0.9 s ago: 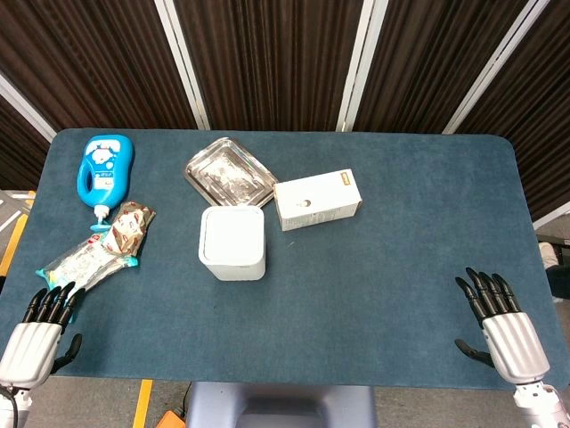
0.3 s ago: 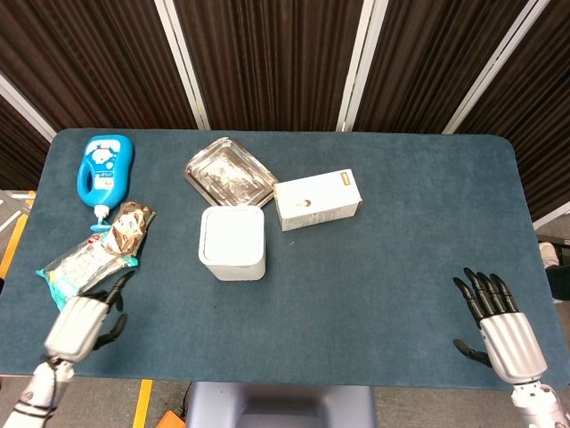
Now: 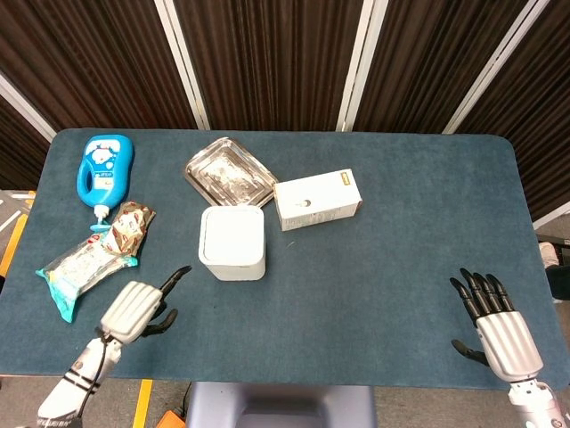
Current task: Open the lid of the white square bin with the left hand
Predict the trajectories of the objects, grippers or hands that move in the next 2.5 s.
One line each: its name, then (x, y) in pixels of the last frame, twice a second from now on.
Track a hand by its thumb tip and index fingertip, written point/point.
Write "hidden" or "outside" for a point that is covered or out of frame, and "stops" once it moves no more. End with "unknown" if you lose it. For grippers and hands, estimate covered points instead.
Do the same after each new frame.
left robot hand: (175, 310)/(190, 267) (204, 290)/(218, 247) (221, 292)/(236, 248) (225, 294)/(241, 250) (155, 310)/(168, 266) (89, 331)/(93, 286)

